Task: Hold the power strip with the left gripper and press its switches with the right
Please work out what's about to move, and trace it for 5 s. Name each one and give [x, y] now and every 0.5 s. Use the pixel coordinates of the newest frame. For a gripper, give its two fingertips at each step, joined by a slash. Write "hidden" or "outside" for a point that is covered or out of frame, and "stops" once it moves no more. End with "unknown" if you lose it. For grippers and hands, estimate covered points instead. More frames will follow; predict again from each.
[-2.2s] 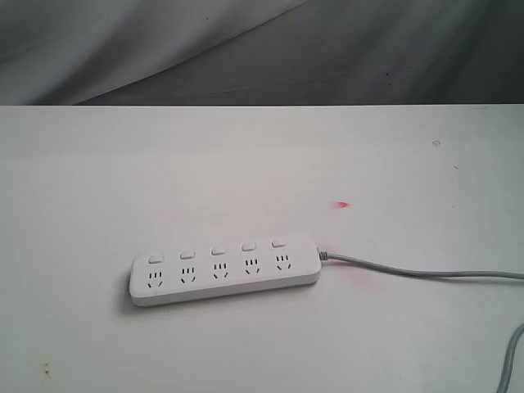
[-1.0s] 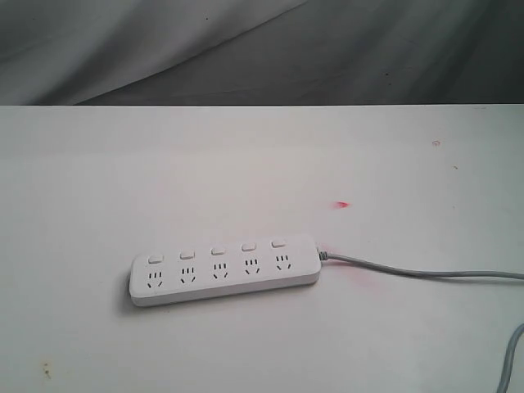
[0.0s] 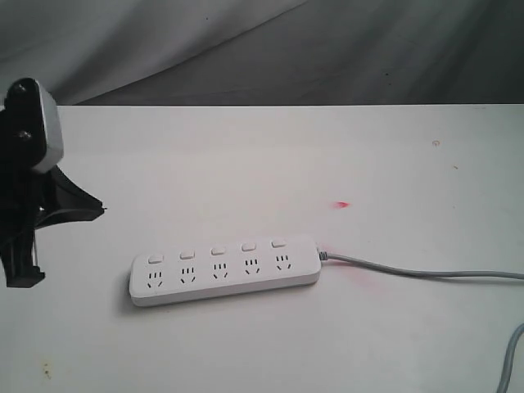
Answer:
left gripper: [102, 204]/[104, 211] [110, 246]/[112, 255] [125, 240]/[129, 272] [139, 235]/[145, 290] [145, 239]/[150, 295] [147, 244]/[151, 298] [148, 252]/[151, 306] stops

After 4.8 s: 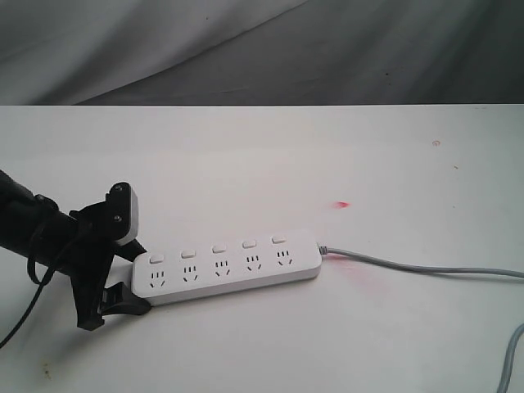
right gripper: outside outside outside [369, 193]/[364, 202] [305, 245]/[300, 254] [236, 162]/[235, 167] [188, 209]/[186, 214] [156, 238]/[154, 243] [150, 233]/[149, 238] [147, 242]/[146, 247] [146, 248]/[144, 253]

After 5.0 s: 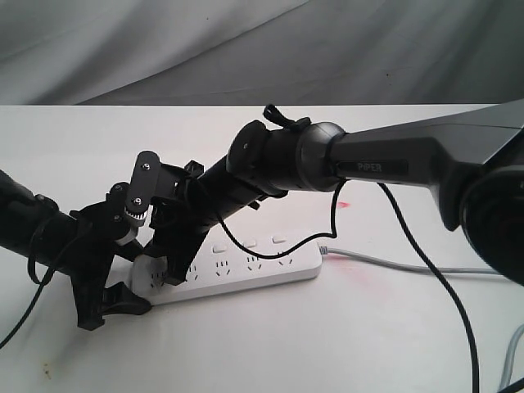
right gripper: [146, 248]/[144, 253] [145, 249]/[143, 254] [146, 250]/[144, 254] [150, 248]/[148, 253] [149, 249]/[148, 253] [164, 229]/[162, 234] [173, 230]/[171, 235] [182, 243]/[180, 248] stops

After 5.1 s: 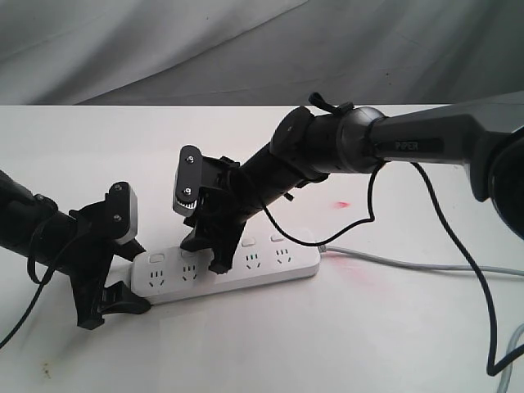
right gripper: [183, 242]/[181, 247] [174, 246]/[172, 251] [193, 238]/[191, 243] [209, 232]/[208, 237] [211, 235]/[209, 240] [208, 239]/[207, 244] [210, 241]/[207, 245] [225, 236]/[223, 241] [244, 222]/[242, 227] [242, 228]/[241, 232] [242, 230]/[240, 235]

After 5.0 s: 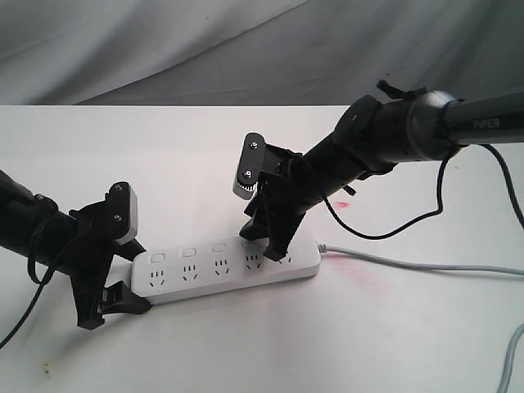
right gripper: [242, 230]/[240, 235] [240, 233]/[237, 237] [243, 231]/[241, 236] [262, 215]/[260, 220] [267, 220]/[265, 225] [273, 225]/[270, 230] [268, 227]/[266, 232] [269, 195]/[266, 200] [299, 158]/[296, 164] [399, 142]/[396, 151] [513, 124]/[512, 133]

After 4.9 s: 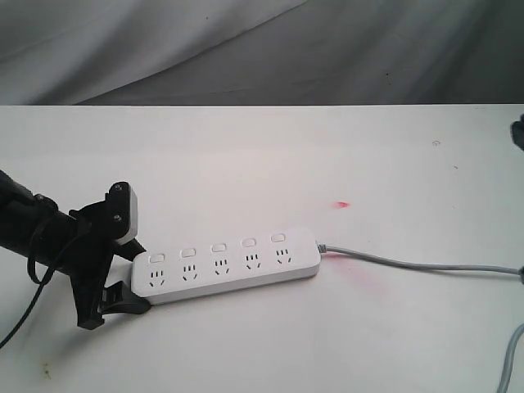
left gripper: [147, 252]/[151, 306] [147, 252]/[151, 306] [147, 252]/[151, 306] [147, 252]/[151, 306] [147, 252]/[151, 306] [147, 251]/[152, 305] [138, 212]/[151, 273] [123, 158]/[147, 228] outside outside outside

